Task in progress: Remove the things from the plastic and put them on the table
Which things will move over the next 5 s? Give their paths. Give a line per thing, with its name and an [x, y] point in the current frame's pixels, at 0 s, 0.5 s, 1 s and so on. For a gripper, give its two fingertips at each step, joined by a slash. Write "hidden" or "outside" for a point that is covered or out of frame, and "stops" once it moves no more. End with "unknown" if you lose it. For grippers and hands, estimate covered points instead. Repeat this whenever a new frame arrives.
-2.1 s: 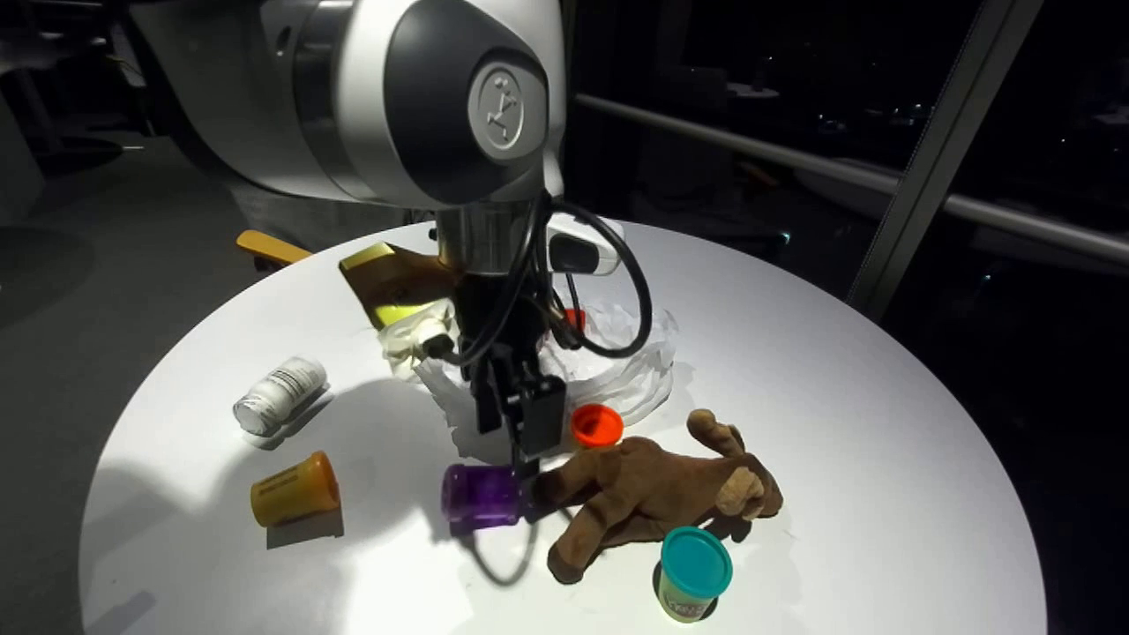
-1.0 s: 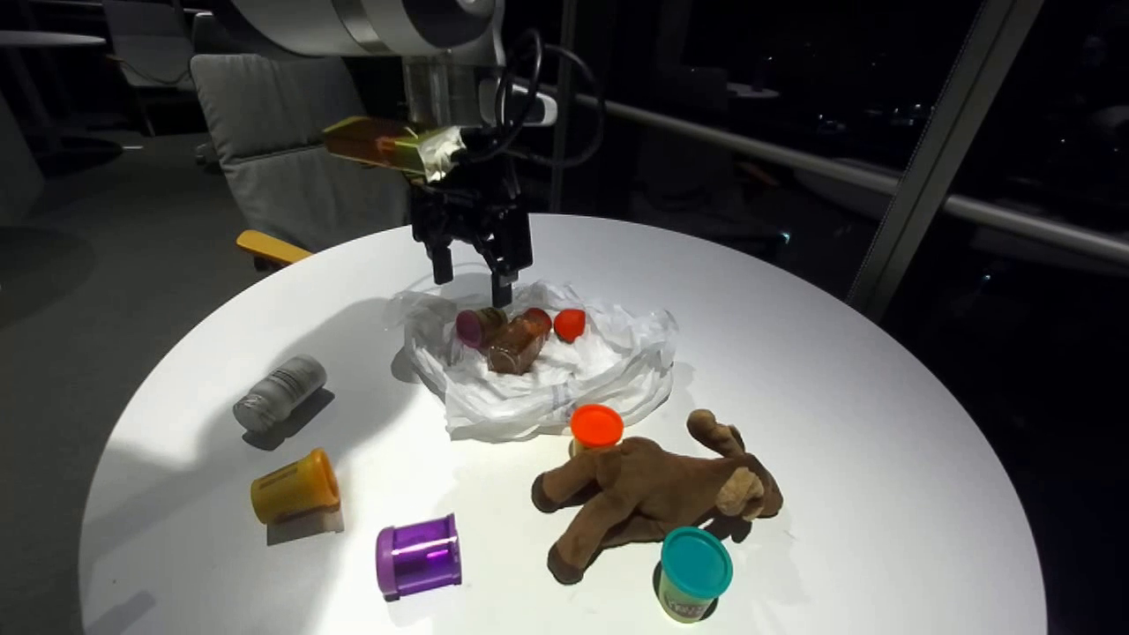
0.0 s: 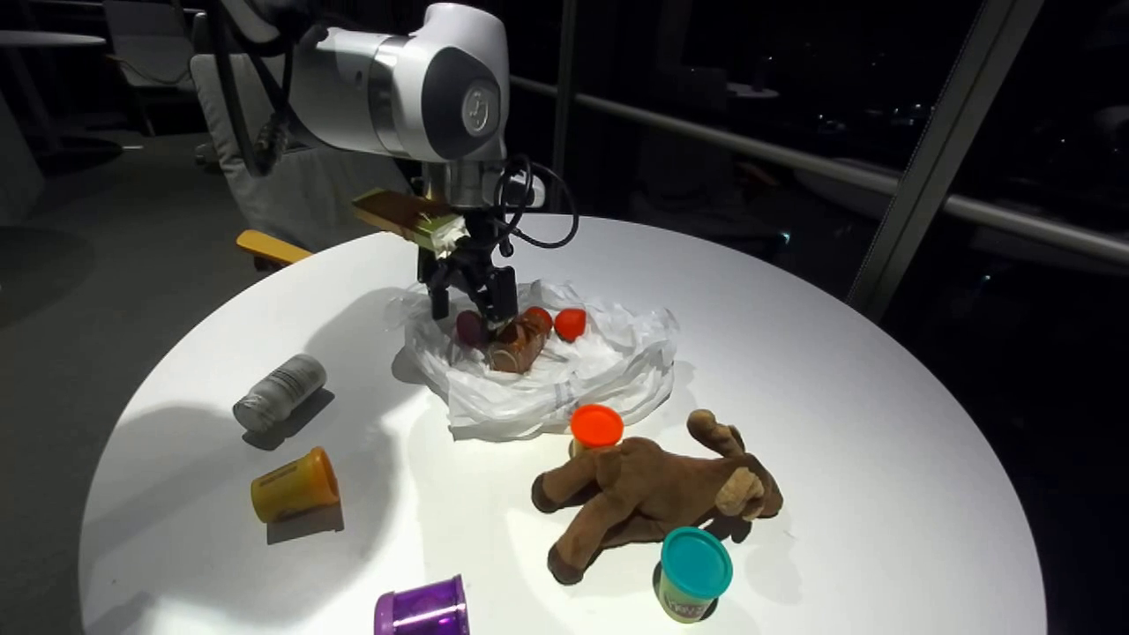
purple translucent container: [420, 616] [422, 633] [422, 633] [420, 618] [420, 602] [420, 583] [418, 565] stops
yellow Play-Doh tub with pink lid: [482, 326] [483, 326] hidden [485, 321] [486, 322] [487, 323] [487, 324] [490, 325] [487, 299] [478, 270] [400, 314]
gripper: [488, 344]/[443, 320] [482, 339]/[457, 326] [476, 352]/[472, 350] [489, 337]/[463, 323] [495, 329]/[451, 307] [505, 329]/[462, 306] [514, 328]/[471, 306] [512, 337]/[478, 320] [513, 332]/[492, 322] [498, 280]/[477, 271] [416, 333]/[392, 322]

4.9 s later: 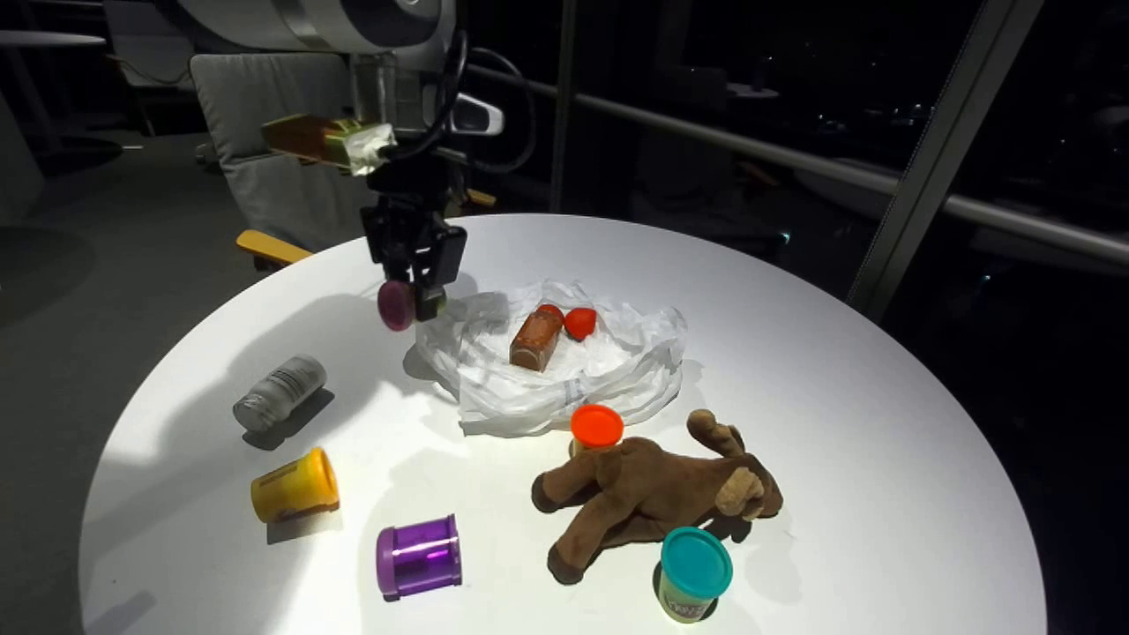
yellow Play-Doh tub with pink lid: [409, 302] [341, 391] [331, 401] [325, 405] stops
spice bottle with red cap: [536, 337] [536, 337] [536, 337] [536, 337] [536, 337] [536, 337] [536, 337] [536, 337] [526, 325] [516, 285] [382, 291]
gripper: [430, 316]/[406, 306] [356, 411]/[331, 397] [352, 407]/[308, 386] [452, 302]/[395, 292] [536, 316]/[480, 311] [583, 316]/[527, 313] [574, 323]/[517, 313] [562, 349]/[515, 336] [549, 348]/[519, 338] [538, 296]/[507, 287] [392, 294]/[360, 287]

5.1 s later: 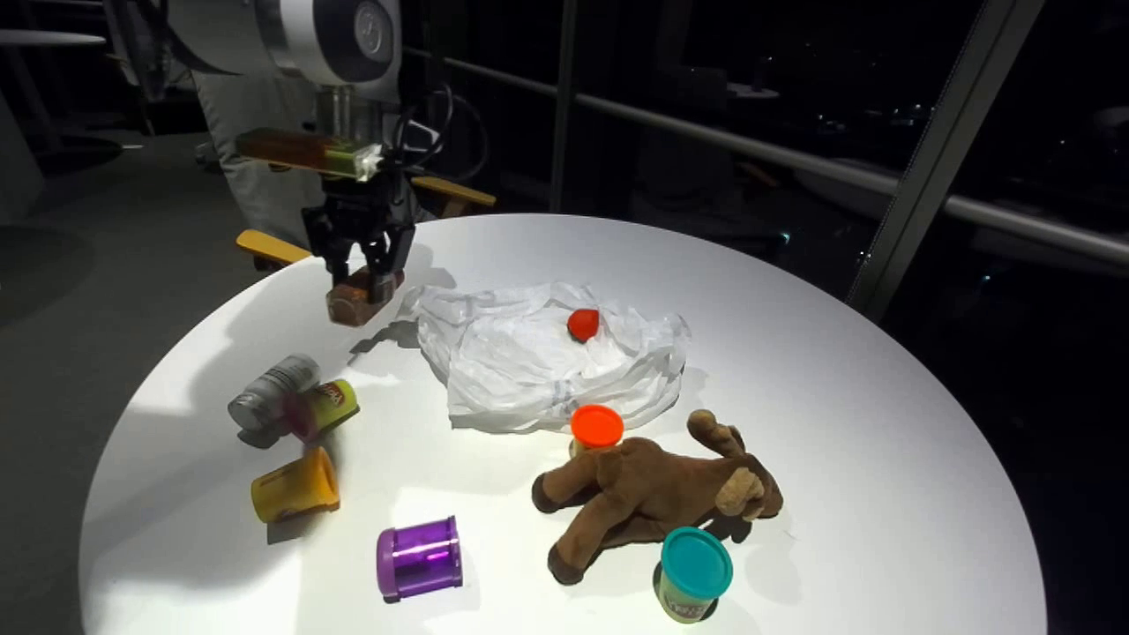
red toy fruit: [584, 325] [584, 325] [584, 325] [584, 325] [584, 325] [582, 325] [584, 323] [590, 301] [578, 274] [543, 316] [504, 416]
gripper: [379, 300]/[346, 294] [378, 320]/[347, 315] [463, 272]/[414, 257] [565, 320]/[522, 294] [584, 320]/[548, 290] [590, 338]/[558, 307] [597, 342]/[578, 322] [600, 321]/[584, 304] [599, 276]/[579, 259] [551, 330]/[528, 310] [500, 478]/[476, 447]

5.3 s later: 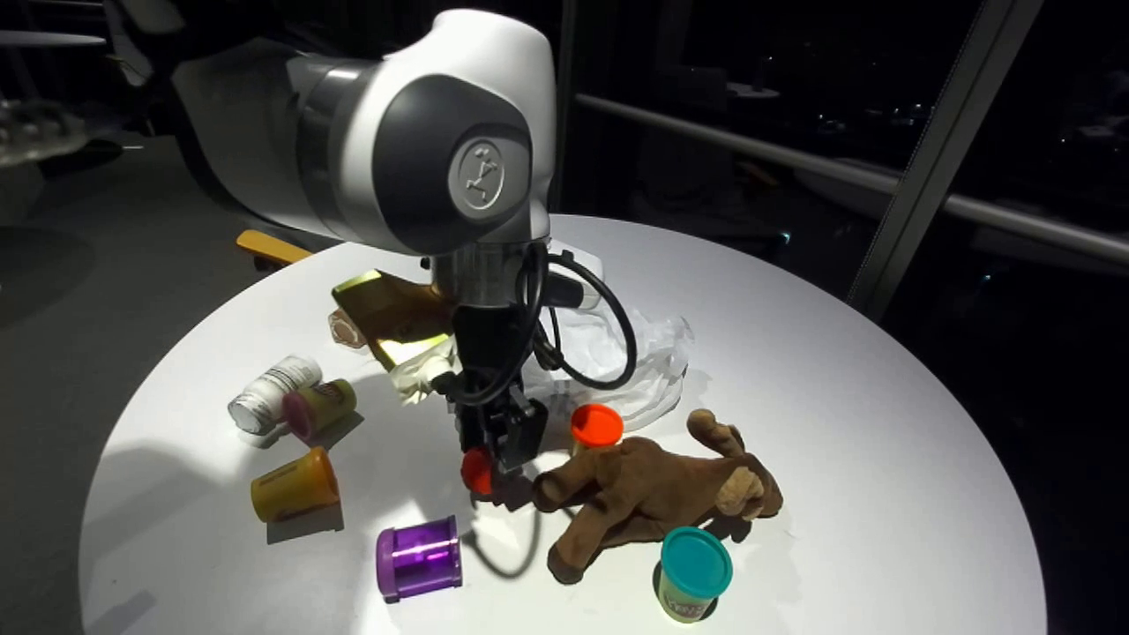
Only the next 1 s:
gripper: [502, 483]/[473, 450] [510, 371]/[449, 336] [419, 228]/[336, 211]

